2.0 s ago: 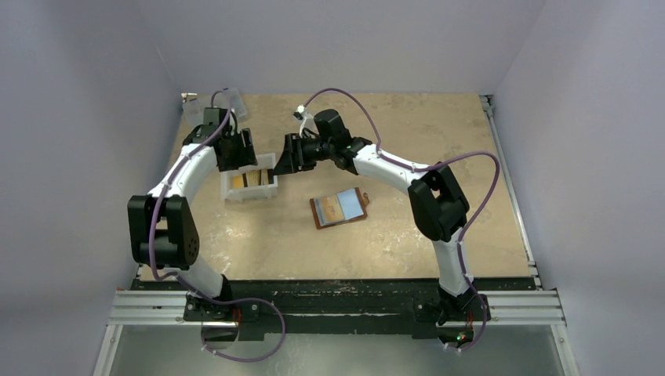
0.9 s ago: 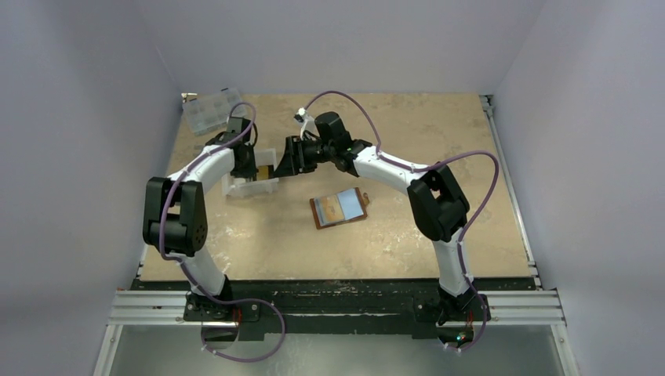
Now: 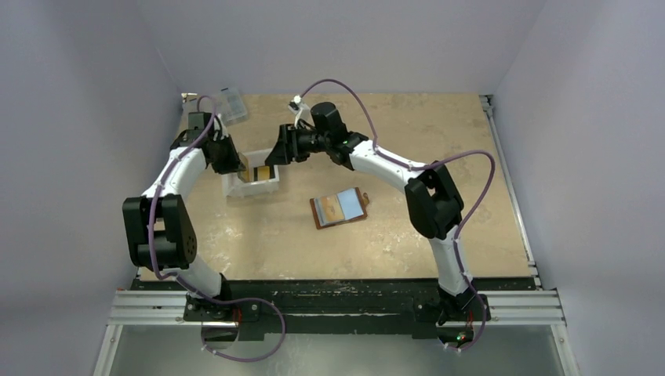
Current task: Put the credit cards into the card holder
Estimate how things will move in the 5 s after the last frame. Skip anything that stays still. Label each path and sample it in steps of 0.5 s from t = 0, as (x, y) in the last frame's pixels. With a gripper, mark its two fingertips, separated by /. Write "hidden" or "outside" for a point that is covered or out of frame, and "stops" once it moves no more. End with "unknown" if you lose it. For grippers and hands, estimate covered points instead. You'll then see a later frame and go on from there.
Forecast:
gold credit card: (244, 167) (244, 159) (247, 152) (248, 151) (249, 151) (250, 150) (251, 150) stops
robot's left gripper: (242, 169)/(244, 168) (244, 159)/(245, 158) (245, 155)/(246, 154) (246, 165)/(247, 164) stops
robot's right gripper: (266, 163)/(276, 161) (258, 169)/(271, 168) (251, 164)/(265, 166) (247, 166)/(263, 163) (240, 169)/(260, 165) (241, 174)/(260, 171) (244, 171)/(258, 171) stops

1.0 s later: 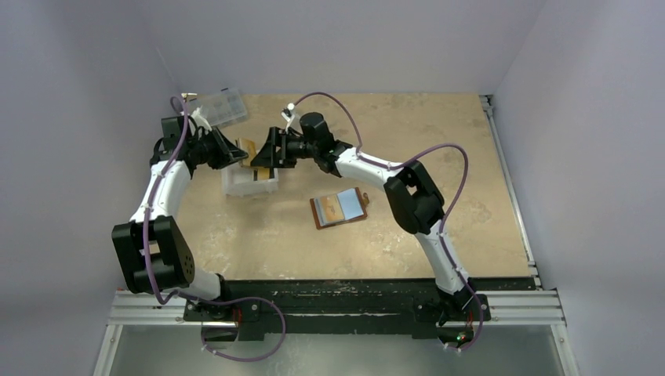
robot's left gripper: (245, 155)/(246, 154) (246, 165)/(248, 164) (245, 165)/(246, 163) (246, 164)/(247, 163) (246, 165)/(248, 163) (244, 168)/(249, 163) stops
robot's right gripper: (251, 164)/(265, 166) (247, 166)/(263, 163) (240, 169)/(260, 165) (241, 174)/(260, 171) (244, 171)/(258, 171) (246, 173)/(257, 173) stops

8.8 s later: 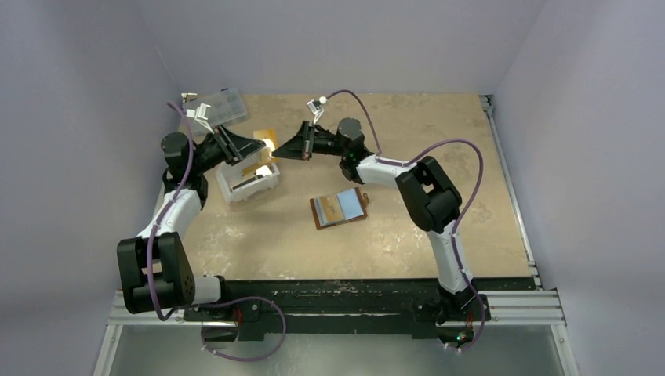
gold credit card: (265, 144) (276, 143) (286, 142) (297, 141) (307, 141) (308, 142) (303, 143) (299, 145) (294, 147) (290, 149) (285, 151)
robot's left gripper: (263, 144)/(265, 143) (282, 137)/(279, 136) (301, 150)/(296, 148) (304, 158)/(299, 157) (307, 160)/(302, 159) (307, 160)/(303, 159) (307, 159)/(303, 158) (305, 156)/(302, 155) (304, 155)/(302, 154) (302, 147)/(302, 148) (288, 138)/(289, 138)
robot's right gripper: (273, 154)/(273, 154) (302, 160)/(302, 160) (313, 154)/(313, 154) (319, 149)/(319, 149) (319, 148)/(319, 148) (320, 148)/(320, 148) (320, 148)/(320, 148) (321, 147)/(321, 147) (321, 147)/(321, 147) (323, 149)/(323, 149) (317, 146)/(317, 146)

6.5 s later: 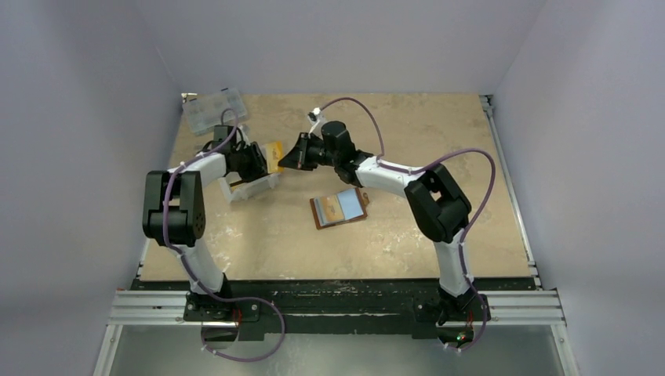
white plastic tray: (248, 177) (251, 176) (253, 176) (255, 175) (258, 175) (260, 175) (262, 174) (265, 174) (267, 173) stops
robot's left gripper: (267, 176)/(274, 172) (289, 176)/(297, 170) (276, 156)/(279, 150) (271, 155)/(270, 149) (277, 158)/(274, 152) (277, 159)/(277, 153) stops
robot's right gripper: (281, 162)/(281, 162) (309, 151)/(309, 151) (296, 153)/(296, 154) (294, 144)/(294, 145) (294, 145)/(294, 145) (294, 145)/(294, 145) (295, 144)/(295, 145) (293, 147)/(293, 147) (294, 147)/(294, 147) (292, 150)/(292, 150) (285, 153)/(285, 154)

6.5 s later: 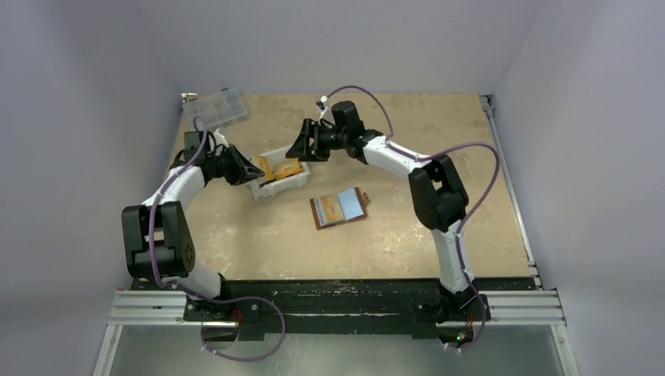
gold credit card: (265, 167) (340, 200) (337, 212) (336, 212) (336, 212) (337, 213) (339, 215) (339, 215) (340, 215) (341, 214) (340, 209)
robot's left gripper: (263, 173)/(264, 173) (336, 204)/(337, 204) (337, 220)/(338, 220) (335, 221)/(336, 220) (332, 221)/(333, 220) (336, 218)/(337, 218) (337, 221)/(338, 221) (335, 220)/(336, 219) (336, 221)/(337, 220) (337, 219)/(338, 219) (337, 215)/(338, 214)
robot's right gripper: (287, 155)/(299, 159) (346, 204)/(348, 203) (351, 209)/(352, 210) stops

